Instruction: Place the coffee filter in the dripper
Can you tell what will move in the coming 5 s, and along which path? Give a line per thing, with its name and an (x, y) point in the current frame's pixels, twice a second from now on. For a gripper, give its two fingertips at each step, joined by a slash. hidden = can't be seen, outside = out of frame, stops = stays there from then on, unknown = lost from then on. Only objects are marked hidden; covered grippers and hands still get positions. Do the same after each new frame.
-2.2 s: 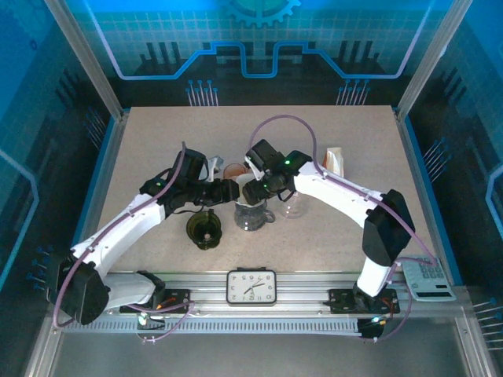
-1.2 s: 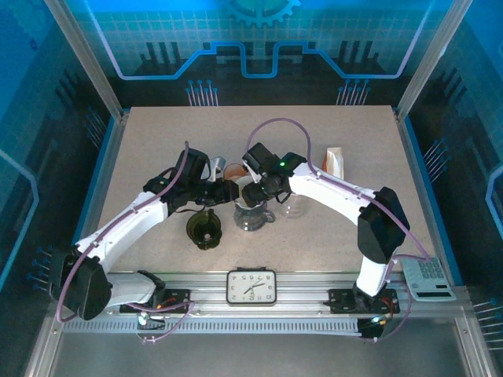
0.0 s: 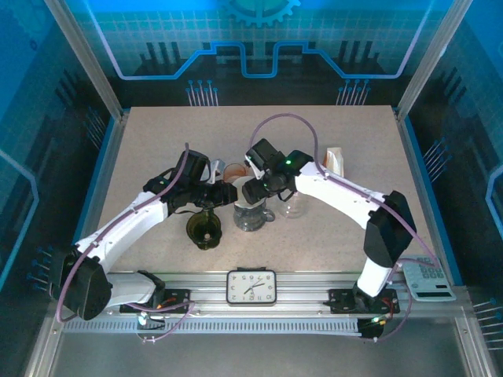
robot's left gripper: (232, 199)/(238, 198) (232, 199)/(238, 197) (232, 199)/(238, 198) (232, 200)/(238, 198) (230, 198)/(241, 195) (233, 199)/(238, 197) (233, 199)/(238, 198) (231, 200)/(238, 198) (228, 198)/(241, 194) (212, 178)/(223, 171) (214, 180)/(227, 172)
robot's right gripper: (251, 195)/(269, 186) (251, 200)/(269, 191) (252, 190)/(271, 181) (251, 199)/(269, 190) (252, 201)/(269, 192) (251, 200)/(269, 191) (261, 193)/(280, 184) (259, 188)/(279, 180) (267, 182)/(287, 174) (285, 191)/(307, 185) (291, 198)/(312, 193)

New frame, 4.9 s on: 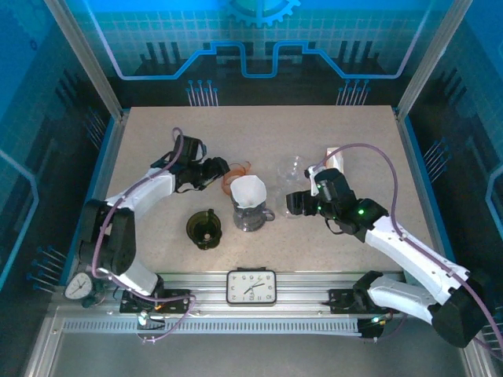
grey glass carafe: (251, 216) (251, 216) (251, 216) (251, 216) (251, 216) (251, 216) (249, 215) (239, 207) (226, 195) (215, 186) (213, 185)
grey dripper: (249, 199) (249, 199) (249, 199) (249, 199) (249, 199) (249, 199) (247, 197) (237, 189) (222, 178) (209, 168) (207, 167)
white paper coffee filter: (248, 192) (248, 192) (248, 192) (248, 192) (248, 192) (248, 192) (246, 190) (236, 182) (221, 170) (208, 160) (206, 159)
orange glass carafe: (235, 179) (235, 179) (234, 179) (232, 179) (224, 183) (217, 185) (211, 185) (203, 185) (193, 188) (188, 191) (202, 198)
robot's left gripper: (214, 180)/(227, 171) (216, 176)/(226, 170) (220, 179)/(224, 177) (218, 181)/(219, 181) (205, 184)/(206, 184) (200, 189)/(200, 189) (192, 188)/(192, 188) (186, 188)/(186, 188) (170, 193)/(171, 193) (169, 197)/(170, 197) (183, 202)/(184, 201)
robot's right gripper: (291, 197)/(312, 193) (292, 201)/(313, 196) (293, 204)/(313, 199) (289, 218)/(307, 214) (273, 236)/(288, 231) (260, 237)/(273, 233) (251, 231)/(262, 228) (241, 223)/(252, 220) (230, 210)/(241, 207) (216, 197)/(228, 195) (226, 204)/(238, 202)

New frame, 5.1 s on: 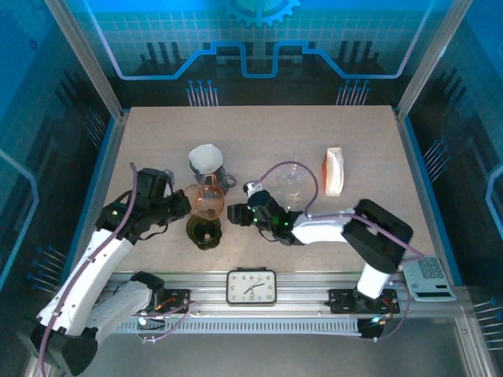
orange glass carafe: (206, 200) (248, 220) (261, 223) (260, 225) (255, 227) stops
dark green dripper: (204, 229) (204, 229) (204, 229) (204, 229) (204, 229) (204, 229) (204, 229) (204, 229) (204, 230) (211, 231) (241, 221)
robot's left gripper: (188, 205)/(188, 204) (227, 217)/(228, 217) (249, 219)/(250, 219) (244, 220)/(244, 221) (239, 220)/(245, 222) (236, 208)/(254, 212) (197, 191)/(228, 192) (177, 196)/(208, 195) (176, 195)/(206, 195) (175, 194)/(205, 193) (182, 200)/(211, 198)
robot's right gripper: (230, 208)/(242, 205) (282, 214)/(298, 212) (303, 215)/(321, 213) (303, 218)/(321, 216) (301, 218)/(320, 216) (294, 215)/(313, 211) (234, 212)/(249, 202) (212, 222)/(224, 213) (212, 225)/(216, 222) (219, 220)/(220, 219) (253, 211)/(254, 210)

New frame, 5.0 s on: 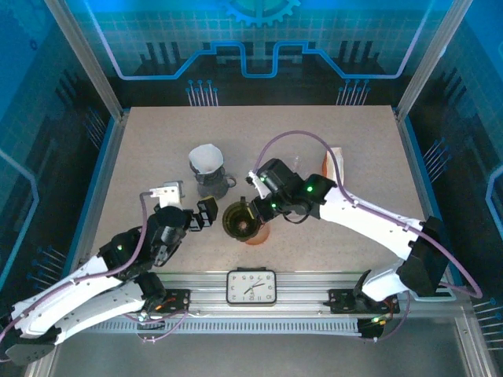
dark green dripper: (241, 221) (248, 214) (251, 214) stops
white paper coffee filter: (334, 171) (334, 171) (334, 171) (334, 171) (334, 171) (334, 171) (334, 171) (334, 171) (334, 171) (331, 172) (314, 177)
robot's left gripper: (182, 200)/(211, 198) (185, 202)/(214, 200) (186, 204)/(214, 202) (198, 206)/(226, 205) (206, 206)/(234, 206) (205, 204)/(232, 204) (204, 204)/(231, 203) (204, 204)/(231, 203) (204, 204)/(231, 203) (206, 205)/(233, 204) (207, 200)/(234, 201)
robot's right gripper: (253, 211)/(254, 211) (261, 205)/(262, 205) (256, 207)/(269, 203) (281, 187)/(300, 184) (323, 171)/(336, 173) (322, 167)/(331, 169) (325, 166)/(331, 167) (329, 166)/(330, 166) (331, 162)/(332, 162) (326, 166)/(327, 166) (314, 177)/(315, 177)

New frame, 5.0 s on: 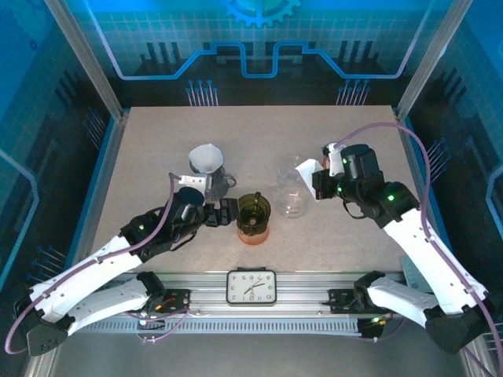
white paper coffee filter: (314, 177) (277, 204) (264, 203) (260, 203) (257, 206) (254, 209) stops
robot's left gripper: (207, 200)/(234, 201) (206, 202)/(233, 204) (201, 201)/(229, 203) (200, 201)/(227, 203) (201, 202)/(228, 204) (201, 202)/(228, 204) (199, 201)/(224, 200) (221, 197)/(244, 197) (229, 210)/(243, 211) (230, 214)/(241, 215) (231, 214)/(240, 215)
robot's right gripper: (314, 177)/(314, 177) (283, 203)/(284, 202) (263, 201)/(264, 200) (256, 206)/(256, 205) (253, 211)/(254, 211) (249, 215)/(251, 213) (246, 215)/(258, 206) (263, 207)/(280, 196) (267, 203)/(285, 193) (261, 203)/(278, 194) (263, 200)/(269, 196)

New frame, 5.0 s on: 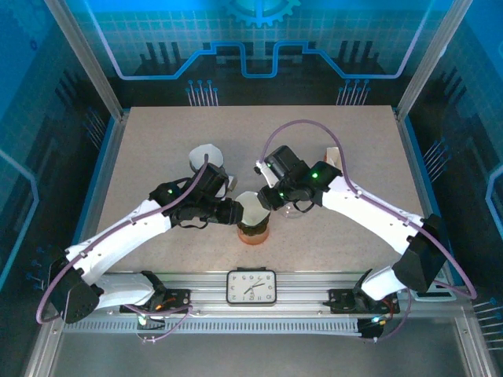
robot's right gripper: (263, 200)/(270, 196) (264, 200)/(268, 197) (252, 206)/(268, 195) (253, 212)/(269, 201) (253, 215)/(269, 204) (253, 216)/(269, 205) (253, 216)/(269, 205) (251, 213)/(267, 202) (251, 214)/(268, 203) (252, 207)/(269, 196) (271, 195)/(292, 185)

